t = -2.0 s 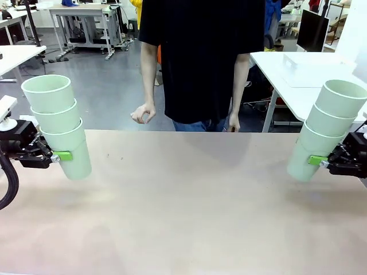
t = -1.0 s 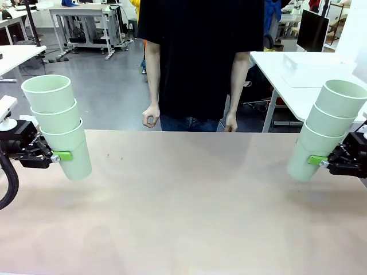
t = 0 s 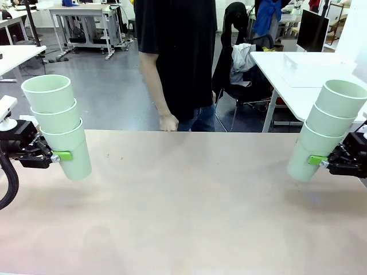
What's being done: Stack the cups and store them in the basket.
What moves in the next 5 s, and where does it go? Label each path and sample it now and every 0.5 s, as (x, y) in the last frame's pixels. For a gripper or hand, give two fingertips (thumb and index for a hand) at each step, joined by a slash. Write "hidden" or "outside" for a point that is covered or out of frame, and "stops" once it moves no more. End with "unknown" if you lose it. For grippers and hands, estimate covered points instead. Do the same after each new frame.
white plastic basket: (317, 69) (317, 69) (317, 69) (317, 69) (317, 69) (317, 69) (316, 69) (309, 61) (296, 46) (281, 49) (274, 57)
hand on the left: (176, 129)/(173, 133) (193, 130)/(189, 133) (233, 113)/(229, 117) (260, 97)/(256, 101) (291, 52)/(288, 59) (341, 46)/(347, 52) (336, 55)/(351, 61) (330, 52)/(340, 58) (313, 42)/(317, 47) (288, 43)/(290, 49) (266, 49)/(265, 54)
hand on the right: (213, 103)/(212, 105) outside outside outside (264, 58)/(261, 64) (289, 51)/(287, 62) (291, 51)/(289, 62) (288, 44)/(286, 51) (282, 24)/(280, 31) (283, 27)/(282, 34) (291, 34)/(291, 42)

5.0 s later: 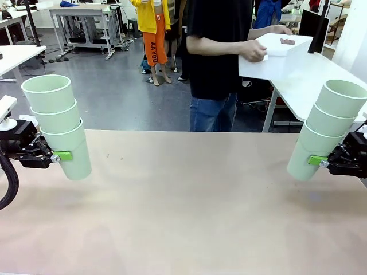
white plastic basket: (274, 57) (240, 78) (226, 90) (212, 101) (206, 114) (205, 128) (204, 138) (205, 136) (206, 136) (210, 139) (208, 141)
hand on the left: (266, 49)/(265, 54) (205, 65)/(203, 72) (181, 71)/(181, 79) (157, 76)/(158, 85) (144, 87)/(146, 96) (138, 101)/(140, 109) (134, 111)/(137, 119) (135, 110)/(138, 117) (136, 107)/(139, 115) (138, 120)/(142, 126) (136, 124)/(141, 130)
hand on the right: (291, 34)/(291, 42) (274, 53)/(272, 62) (269, 65)/(267, 75) (264, 77)/(261, 87) (264, 89)/(260, 99) (267, 100)/(263, 110) (269, 109)/(264, 119) (269, 107)/(264, 116) (272, 107)/(266, 116) (275, 104)/(270, 113) (274, 106)/(269, 115)

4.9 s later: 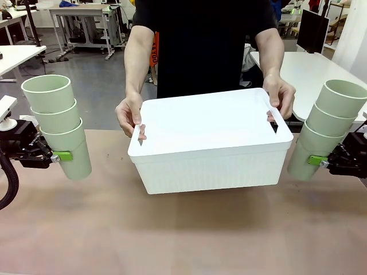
stack of green cups: (59, 126) (59, 126) (47, 90) (93, 88) (139, 85) (173, 93) (182, 117) (185, 135) (187, 143) (187, 149) (186, 153)
white plastic basket: (209, 141) (203, 143) (202, 144) (201, 143) (199, 142) (198, 140) (196, 138) (195, 136) (195, 136) (196, 139) (197, 141)
hand on the left: (138, 123)/(142, 129) (131, 125)/(136, 132) (131, 125)/(136, 131) (130, 124)/(135, 130) (129, 123)/(134, 129) (128, 123)/(133, 129) (127, 122)/(131, 128) (125, 120)/(130, 125) (126, 120)/(131, 125) (128, 123)/(133, 128) (128, 124)/(132, 130)
hand on the right: (275, 105)/(270, 115) (270, 108)/(265, 117) (269, 110)/(264, 118) (267, 109)/(263, 117) (266, 108)/(262, 116) (264, 107)/(259, 115) (261, 104)/(257, 113) (261, 101)/(257, 110) (261, 102)/(257, 110) (260, 107)/(256, 115) (260, 110)/(256, 118)
robot's left gripper: (72, 155)/(84, 135) (72, 155)/(84, 135) (58, 124)/(72, 105) (88, 107)/(98, 88) (140, 107)/(141, 87) (164, 119)/(163, 101) (175, 137)/(173, 121) (176, 154)/(175, 138) (179, 164)/(177, 147) (180, 162)/(179, 144) (180, 156)/(179, 137)

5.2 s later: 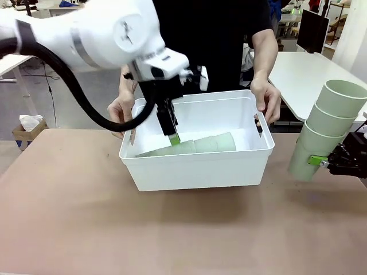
stack of green cups: (186, 154) (188, 162) (187, 162) (186, 161) (193, 162) (202, 164) (204, 164) (208, 163) (211, 162) stops
stack of green cups: (326, 129) (326, 129) (326, 129) (326, 129) (326, 129) (326, 129) (329, 118) (324, 81) (285, 55) (221, 66) (216, 101)
hand on the left: (128, 124)/(131, 131) (130, 123)/(134, 128) (130, 117)/(133, 122) (130, 109)/(132, 114) (133, 101)/(134, 107) (135, 99)/(136, 105) (134, 100)/(135, 106) (133, 102)/(135, 107) (134, 102)/(137, 108) (136, 104)/(139, 109) (137, 104)/(140, 109)
hand on the right: (261, 109)/(257, 117) (261, 111)/(257, 119) (261, 114)/(256, 121) (259, 121)/(253, 128) (259, 127)/(252, 133) (261, 129)/(253, 135) (262, 127)/(254, 133) (265, 123)/(257, 130) (269, 121)/(260, 129) stops
robot's left gripper: (176, 144)/(176, 126) (139, 99)/(149, 86) (59, 78)/(81, 65) (45, 113)/(63, 96) (54, 127)/(69, 109) (53, 124)/(68, 106) stops
robot's right gripper: (296, 142)/(308, 158) (296, 142)/(308, 158) (296, 142)/(308, 159) (296, 142)/(308, 159) (296, 142)/(308, 159) (296, 142)/(308, 159) (297, 140)/(309, 157) (307, 100)/(316, 116) (277, 74)/(277, 91) (234, 83)/(229, 102) (228, 106)/(222, 125)

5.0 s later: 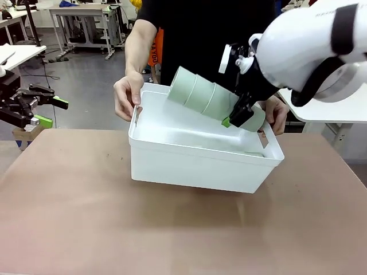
stack of green cups: (213, 162) (216, 161) (218, 160) (217, 160) (217, 160) (216, 160) (215, 158) (216, 154) (216, 152) (216, 152) (215, 149)
stack of green cups: (216, 101) (213, 116) (211, 129) (210, 130) (209, 131) (209, 136) (209, 139) (210, 137) stops
hand on the right: (270, 122)/(262, 129) (273, 122)/(265, 129) (275, 121)/(267, 129) (274, 121)/(265, 129) (273, 121)/(264, 129) (271, 120)/(262, 128) (270, 117)/(262, 125) (270, 111)/(263, 120) (270, 107)/(263, 116) (269, 106)/(263, 115) (268, 103)/(262, 113)
robot's right gripper: (228, 106)/(222, 125) (221, 119)/(216, 138) (223, 130)/(220, 149) (220, 129)/(217, 149) (220, 128)/(217, 149) (224, 112)/(219, 134) (245, 76)/(239, 96) (304, 43)/(300, 56) (339, 77)/(340, 86) (332, 94)/(333, 103) (334, 94)/(335, 103)

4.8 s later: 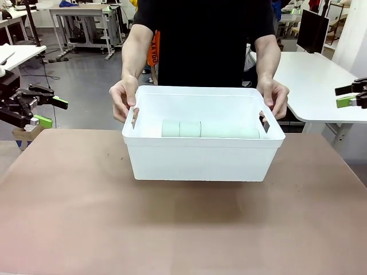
stack of green cups: (216, 152) (215, 146) (214, 127) (224, 108) (242, 93) (260, 77) (277, 63) hidden hidden hidden hidden
stack of green cups: (209, 136) (208, 131) (207, 117) (218, 100) (236, 85) (254, 69) (276, 55) hidden hidden hidden hidden
white plastic basket: (202, 133) (201, 128) (204, 114) (217, 98) (235, 85) (254, 72) (276, 58) (296, 53) (311, 57) (320, 62) (322, 65)
hand on the left: (132, 105)/(136, 112) (134, 99)/(138, 106) (142, 87)/(145, 94) (169, 77)/(170, 84) (204, 71)/(204, 78) (240, 65)/(237, 71) (277, 55)/(274, 61) (309, 49)/(306, 54) (331, 53)/(328, 59) (342, 60)/(339, 66) (342, 64)/(339, 70)
hand on the right: (268, 105)/(263, 115) (267, 101)/(261, 111) (259, 89)/(255, 99) (258, 74)/(255, 84) (263, 61)/(262, 70) (269, 48)/(268, 56) (282, 33)/(283, 41) (288, 31)/(289, 38) (298, 36)/(296, 42) (306, 41)/(303, 47) (308, 44)/(305, 49)

